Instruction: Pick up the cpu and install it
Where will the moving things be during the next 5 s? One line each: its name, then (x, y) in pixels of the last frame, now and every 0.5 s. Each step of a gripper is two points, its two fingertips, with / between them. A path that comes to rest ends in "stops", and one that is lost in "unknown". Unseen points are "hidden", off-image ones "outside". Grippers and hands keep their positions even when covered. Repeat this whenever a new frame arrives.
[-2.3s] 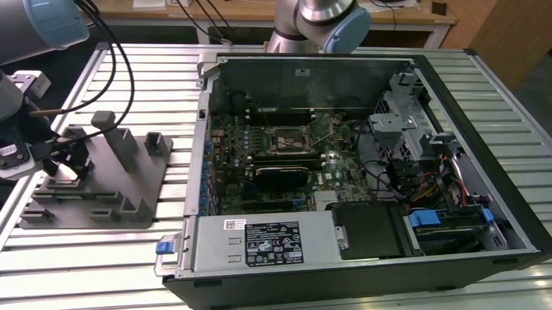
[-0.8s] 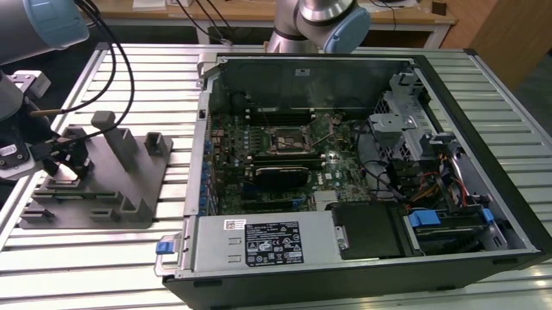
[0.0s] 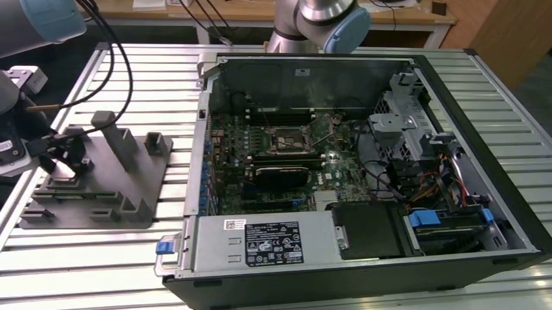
silver square CPU: (62, 171) (59, 168) (56, 164) (53, 160) (49, 157) (46, 153) (42, 149) (38, 146) (34, 142) (30, 137) (25, 132)
gripper: (81, 170)/(57, 169) (78, 167)/(54, 166) (75, 163)/(51, 163) (72, 160)/(47, 159) (69, 156)/(44, 155) (66, 152)/(40, 152) (63, 148)/(36, 148) (60, 145)/(33, 144) (56, 141)/(30, 140) (53, 136)/(25, 136) (49, 132)/(21, 131)

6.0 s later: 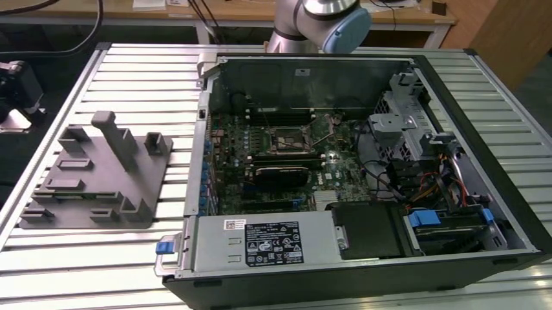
silver square CPU: (15, 121) (11, 116) (8, 110) (5, 104) (1, 98) (1, 95) (4, 93) (6, 91) (10, 90) (22, 90) (34, 90)
gripper: (39, 120)/(10, 120) (33, 113)/(3, 113) (27, 105)/outside (19, 96)/outside (14, 90)/outside (14, 90)/outside (17, 90)/outside (26, 90)/outside (37, 90)/(5, 89) (49, 90)/(16, 89) (59, 90)/(27, 89)

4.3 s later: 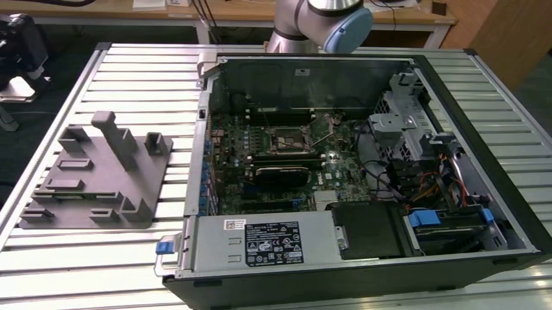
silver square CPU: (17, 90) (29, 90) (41, 89) (53, 89) (66, 88) (79, 88) (93, 88) (107, 88) (123, 88) (136, 88) (149, 88)
gripper: (44, 90)/(12, 89) (56, 90)/(23, 89) (66, 90)/(34, 89) (78, 90)/(46, 89) (88, 90)/(56, 89) (100, 89)/(68, 89) (114, 89)/(82, 89) (129, 89)/(97, 89) (144, 89)/(113, 89) (157, 89)/(126, 89) (169, 89)/(138, 89)

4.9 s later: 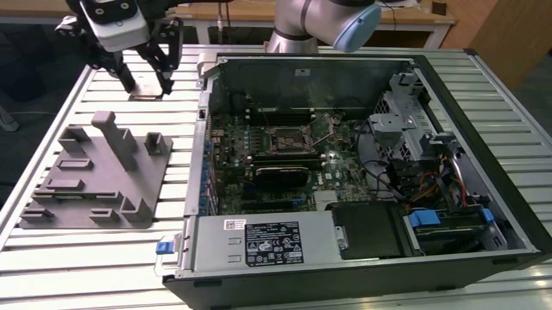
silver square CPU: (147, 88) (160, 88) (174, 88) (189, 88) (204, 87) (218, 87) (231, 87) (242, 87) (252, 87) (261, 88) (268, 90)
gripper: (167, 89)/(136, 89) (180, 89)/(148, 89) (193, 89)/(162, 89) (208, 89)/(177, 89) (223, 89)/(192, 89) (236, 89)/(205, 89) (248, 89)/(218, 89) (258, 89)/(228, 89) (269, 89)/(239, 89) (278, 89)/(248, 89) (284, 92)/(254, 92)

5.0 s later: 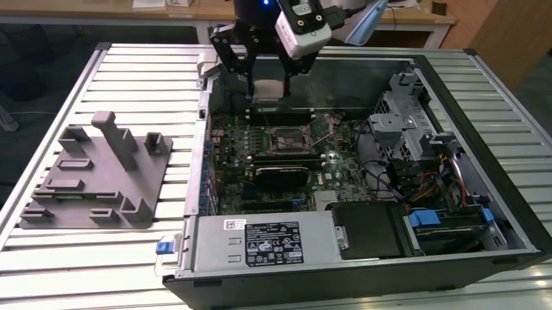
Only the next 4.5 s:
silver square CPU: (268, 90) (274, 93) (278, 95) (280, 96) (283, 99) (286, 101) (289, 103) (291, 106) (294, 109) (296, 111)
gripper: (284, 92)/(254, 92) (289, 95)/(260, 95) (292, 98)/(264, 97) (294, 99)/(266, 99) (294, 100)/(268, 99) (296, 101)/(270, 101) (300, 105)/(274, 104) (306, 108)/(280, 108) (308, 111)/(282, 111) (308, 115)/(283, 114)

